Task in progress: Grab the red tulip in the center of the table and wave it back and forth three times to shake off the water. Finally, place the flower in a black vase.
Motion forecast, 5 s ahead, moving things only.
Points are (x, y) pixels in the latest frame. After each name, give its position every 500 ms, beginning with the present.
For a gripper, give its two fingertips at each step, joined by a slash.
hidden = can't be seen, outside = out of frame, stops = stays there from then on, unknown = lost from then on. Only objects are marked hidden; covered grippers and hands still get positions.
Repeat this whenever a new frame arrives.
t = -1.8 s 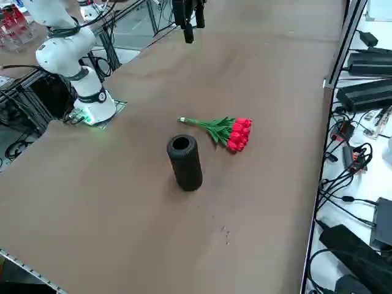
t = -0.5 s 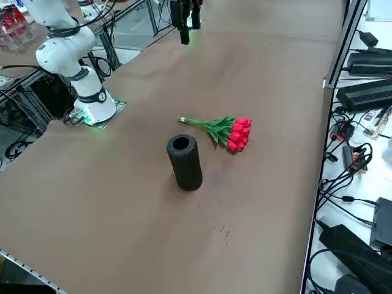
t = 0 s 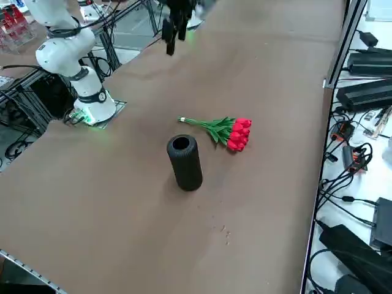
gripper: (169, 56)/(181, 42) (172, 93)/(182, 79) (188, 113)/(196, 98) (193, 126)/(201, 111) (195, 131)/(204, 116) (198, 133)/(206, 120) (199, 133)/(206, 121) (200, 133)/(207, 121) (200, 134)/(208, 119) (200, 133)/(207, 122) (202, 129)/(204, 126)

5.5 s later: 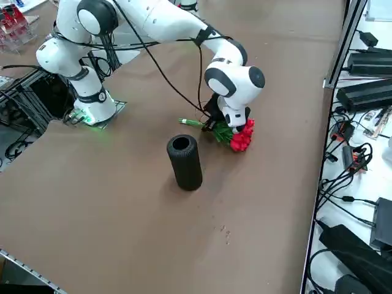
red tulip bouquet: (226, 132) (235, 124) (231, 105) (212, 73) (194, 42) (223, 21) (253, 1) (248, 1) (224, 4) (224, 4) (232, 3)
gripper: (204, 128)/(205, 126) (210, 127)/(211, 125) (227, 107)/(229, 105) (217, 94)/(220, 92) (183, 90)/(187, 88) (224, 32)/(227, 30) outside outside (220, 27)/(224, 26) (212, 37)/(216, 35) (239, 7)/(242, 5)

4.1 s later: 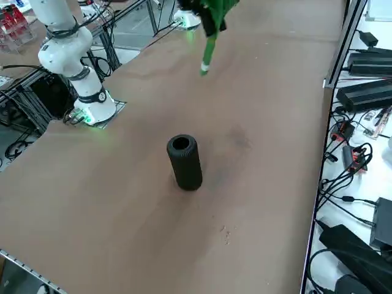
red tulip bouquet: (218, 5) (226, 4) (234, 2) (236, 2) (222, 4) (207, 6) (209, 6) (228, 3) (230, 1) (214, 1) (199, 1)
gripper: (214, 35)/(218, 34) (221, 29)/(225, 27) (239, 2)/(243, 0) outside outside (208, 24)/(212, 23) (196, 47)/(200, 45) (222, 22)/(225, 21) outside outside (196, 12)/(200, 12)

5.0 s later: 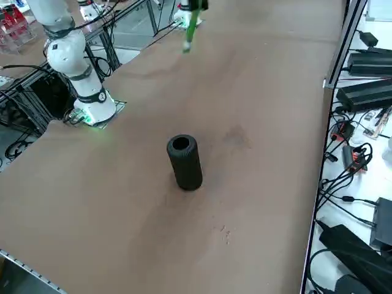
red tulip bouquet: (199, 1) (196, 30) (194, 58) (189, 75) (181, 82) (177, 90) (180, 103) (183, 116) (181, 122) stops
gripper: (196, 12)/(200, 12) (184, 70)/(189, 69) (187, 103)/(191, 102) (183, 121)/(187, 120) (177, 127)/(181, 127) (177, 124)/(181, 124) (176, 130)/(180, 130) (179, 133)/(189, 134) (170, 115)/(200, 119) (177, 78)/(205, 81) (174, 56)/(201, 54)

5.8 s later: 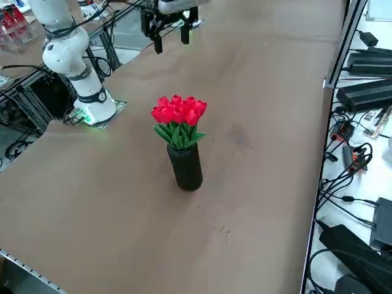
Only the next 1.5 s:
gripper: (158, 52)/(185, 43) (160, 58)/(186, 48) (159, 58)/(182, 45) (153, 46)/(172, 33)

